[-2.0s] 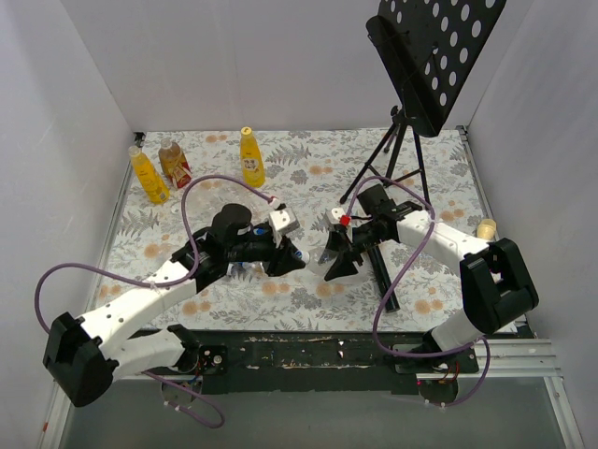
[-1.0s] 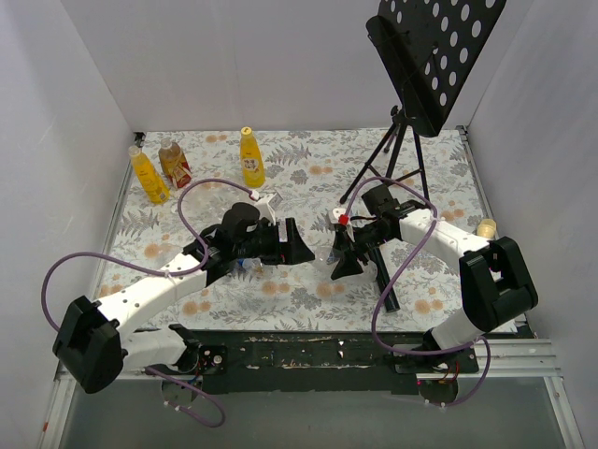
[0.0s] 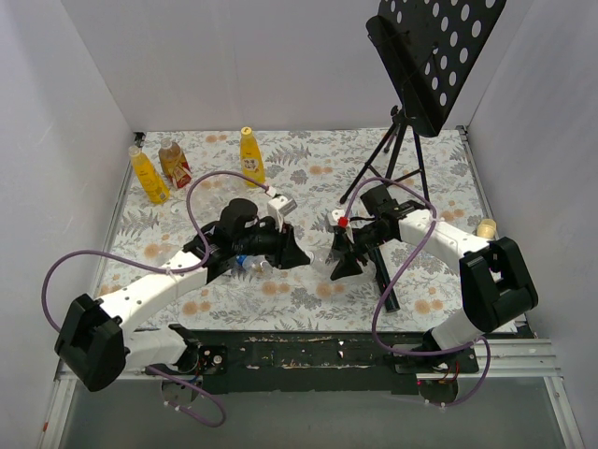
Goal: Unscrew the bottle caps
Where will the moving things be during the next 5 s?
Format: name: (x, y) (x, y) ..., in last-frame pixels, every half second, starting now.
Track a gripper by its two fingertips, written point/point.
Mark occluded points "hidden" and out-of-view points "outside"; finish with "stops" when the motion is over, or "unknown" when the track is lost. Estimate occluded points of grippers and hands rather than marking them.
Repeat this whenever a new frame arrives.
robot's left gripper: (305, 256)/(310, 261) (302, 243)/(310, 270) (281, 231)/(301, 250) (297, 256)/(312, 253) (307, 261)/(311, 260) (301, 263)/(304, 270) (301, 247)/(306, 277) (298, 260)/(316, 269) (305, 258)/(318, 260) (309, 261)/(315, 263) (314, 260)/(313, 271)

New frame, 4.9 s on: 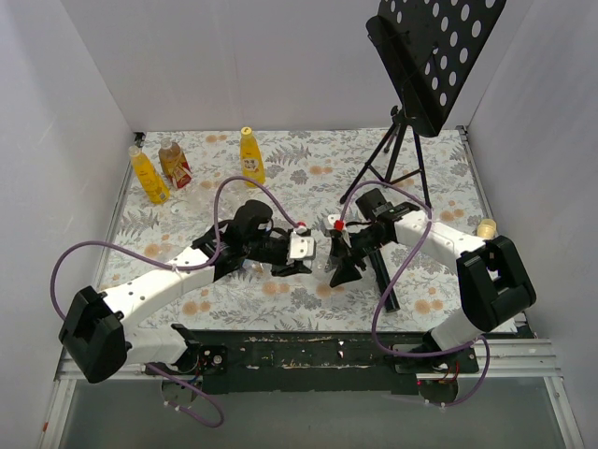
robot's left gripper: (313, 260)/(312, 271) (312, 244)/(313, 280) (291, 240)/(314, 242) (296, 243)/(312, 236) (299, 253)/(311, 275) (306, 260)/(309, 273) (304, 268)/(306, 275) (302, 268)/(308, 269) (299, 274)/(315, 271) (289, 251)/(299, 286) (305, 252)/(308, 275)

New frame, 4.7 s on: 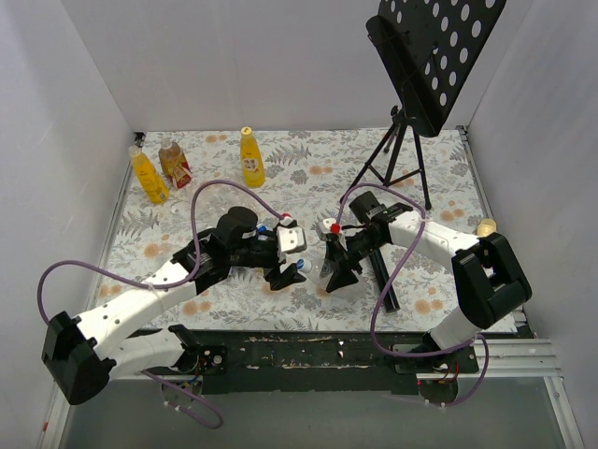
robot's left gripper: (302, 251)/(306, 279) (305, 256)/(308, 275) (304, 262)/(305, 272) (302, 269)/(310, 269) (304, 270)/(313, 265) (299, 272)/(322, 255) (296, 259)/(313, 287) (304, 263)/(308, 282) (305, 267)/(307, 277) (302, 268)/(310, 268) (298, 259)/(318, 255)

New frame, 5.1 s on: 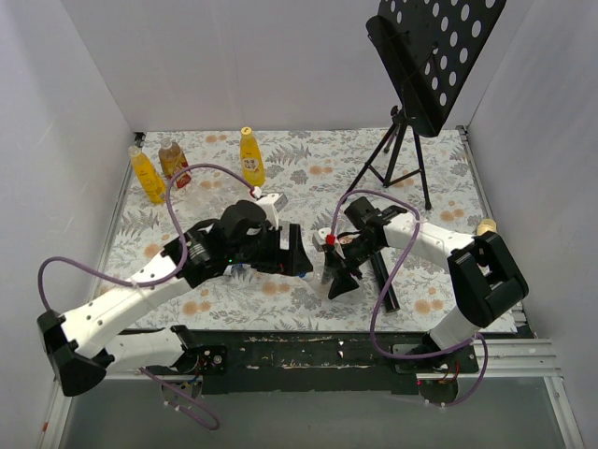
clear plastic bottle with blue and white cap: (338, 283) (330, 270) (325, 262) (325, 260) (324, 254) (323, 249) (323, 247) (326, 251) (324, 253) (322, 251) (320, 249)
robot's left gripper: (286, 263)/(313, 267) (301, 241)/(319, 263) (311, 229)/(322, 246) (310, 230)/(313, 237) (302, 224)/(307, 228) (291, 198)/(297, 194) (280, 189)/(298, 183) (294, 217)/(303, 225) (299, 222)/(303, 231) (304, 220)/(306, 223) (303, 220)/(307, 222)
robot's right gripper: (327, 296)/(321, 284) (319, 282)/(311, 269) (317, 273)/(307, 262) (317, 273)/(307, 262) (314, 272)/(307, 261) (303, 244)/(308, 233) (316, 243)/(318, 232) (316, 259)/(310, 248) (314, 261)/(307, 252) stops

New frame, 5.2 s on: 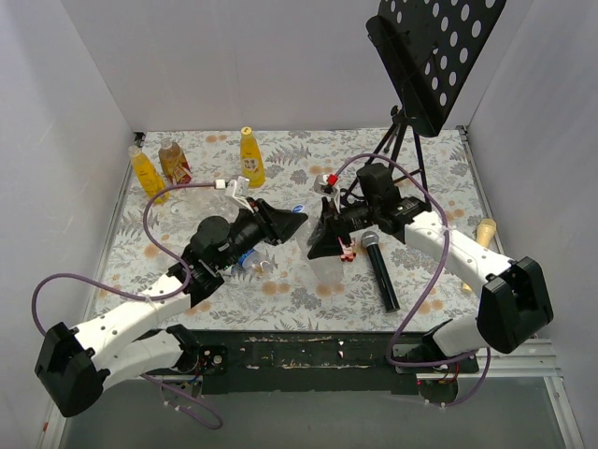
clear plastic bottle with blue and white cap: (320, 248) (324, 245) (326, 248) (324, 261) (323, 262) (317, 257) (314, 251) (317, 245) (314, 242) (310, 235) (310, 237)
robot's left gripper: (301, 214)/(307, 215) (300, 208)/(310, 205) (294, 210)/(311, 211) (315, 225)/(323, 228) (314, 222)/(319, 224) (301, 210)/(310, 211) (293, 198)/(303, 195) (267, 197)/(296, 189) (275, 253)/(298, 267) (296, 249)/(315, 266) (317, 239)/(325, 247)
robot's right gripper: (306, 255)/(306, 244) (306, 245)/(313, 234) (313, 260)/(310, 248) (315, 270)/(309, 259) (315, 269)/(309, 259) (305, 262)/(304, 253) (298, 248)/(304, 240) (304, 250)/(308, 241) (306, 261)/(305, 249) (300, 238)/(298, 228) (302, 240)/(300, 232)

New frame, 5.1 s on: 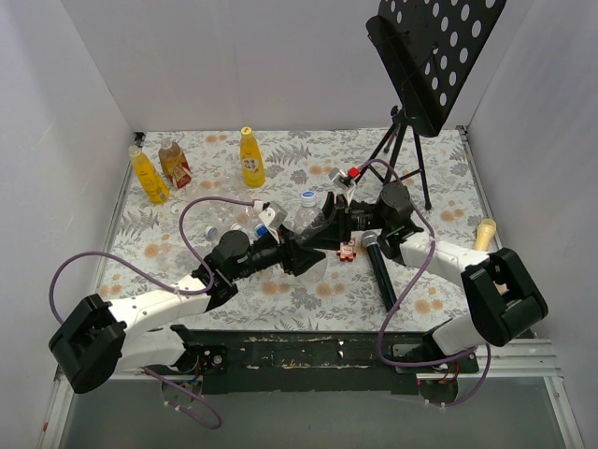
clear plastic bottle with blue and white cap: (310, 239) (302, 241) (299, 247) (299, 254) (298, 257) (296, 259) (295, 272) (295, 272) (294, 266) (293, 260) (293, 253)
black perforated music stand: (422, 94) (422, 94) (422, 94) (422, 94) (422, 94) (422, 94) (422, 94) (422, 94) (418, 93) (413, 91) (408, 90)
robot's left gripper: (315, 242)/(324, 252) (299, 247)/(309, 260) (289, 256)/(297, 271) (284, 265)/(291, 280) (283, 267)/(290, 282) (282, 269)/(288, 284) (283, 279)/(287, 294) (290, 284)/(292, 295) (286, 265)/(290, 279) stops
robot's right gripper: (302, 243)/(300, 234) (313, 244)/(308, 222) (323, 248)/(319, 226) (321, 242)/(319, 229) (320, 240)/(318, 229) (318, 240)/(317, 234) (322, 254)/(317, 244) (330, 253)/(322, 243) (337, 230)/(338, 208) (322, 232)/(326, 222) (317, 231)/(319, 227)

